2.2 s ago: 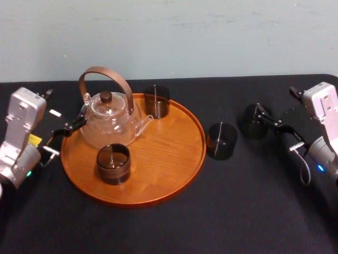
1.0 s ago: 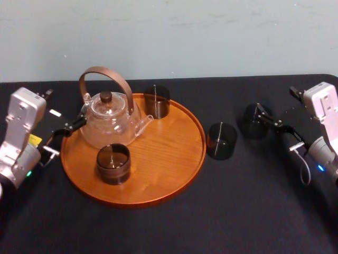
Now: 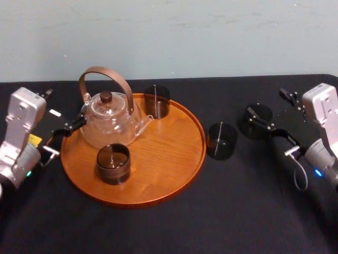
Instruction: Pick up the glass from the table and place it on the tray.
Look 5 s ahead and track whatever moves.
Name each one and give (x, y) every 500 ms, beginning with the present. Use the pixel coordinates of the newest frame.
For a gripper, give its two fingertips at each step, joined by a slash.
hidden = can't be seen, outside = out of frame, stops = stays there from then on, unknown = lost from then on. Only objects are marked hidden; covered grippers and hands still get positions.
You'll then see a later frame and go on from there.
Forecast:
robot's right gripper: (251, 105)/(281, 89) (239, 124)/(268, 107) (223, 146)/(250, 129) (222, 152)/(249, 136) (221, 151)/(248, 136) (221, 140)/(247, 127) (215, 139)/(240, 126) (211, 139)/(235, 127) (208, 136)/(232, 123) (206, 139)/(230, 126) (207, 139)/(231, 126)

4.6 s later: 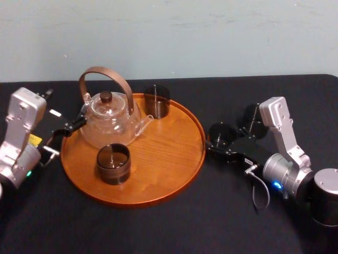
dark tinted glass: (222, 141) (222, 140) (222, 140) (222, 135) (207, 135) (187, 137) (174, 145) (160, 154) (156, 159) (155, 162) (154, 164)
robot's right gripper: (206, 139)/(230, 127) (207, 139)/(231, 126) (208, 138)/(230, 127) (209, 135)/(230, 123) (199, 130)/(221, 116) (173, 137)/(194, 120) (152, 148)/(173, 130) (143, 155)/(163, 137) (141, 161)/(160, 142) (140, 163)/(159, 145) (139, 165)/(158, 147)

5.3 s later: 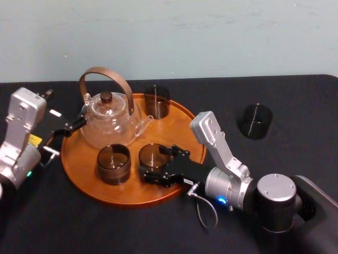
robot's right gripper: (139, 165)/(159, 148) (139, 163)/(160, 142) (141, 157)/(163, 135) (147, 153)/(169, 130) (177, 147)/(201, 126) (213, 141)/(238, 124) (230, 141)/(256, 126) (250, 139)/(277, 126) (267, 132)/(294, 123) (266, 123)/(292, 116) (256, 120)/(282, 112)

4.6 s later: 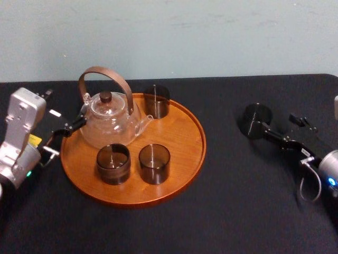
dark tinted glass: (257, 121) (257, 121) (257, 121) (255, 121) (255, 121) (255, 121) (254, 119) (251, 114) (237, 110) (215, 110) (199, 113)
robot's right gripper: (264, 122)/(291, 114) (255, 120)/(280, 112) (251, 118)/(276, 110) (245, 116)/(270, 108) (244, 116)/(269, 108) (242, 117)/(266, 110) (243, 117)/(265, 110) (241, 111)/(263, 102) (225, 108)/(247, 97) (204, 108)/(224, 96) (186, 113)/(207, 100)

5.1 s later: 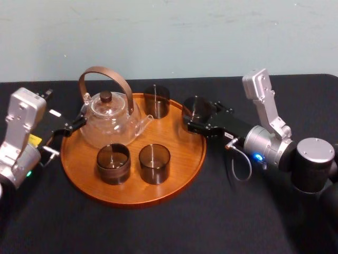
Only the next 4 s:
dark tinted glass: (196, 114) (189, 120) (186, 122) (182, 123) (180, 126) stops
robot's right gripper: (184, 114)/(204, 101) (178, 119)/(197, 106) (172, 122)/(191, 109) (170, 123)/(189, 109) (169, 123)/(190, 109) (171, 122)/(192, 107) (178, 115)/(200, 100) (199, 110)/(222, 94) (238, 109)/(264, 96)

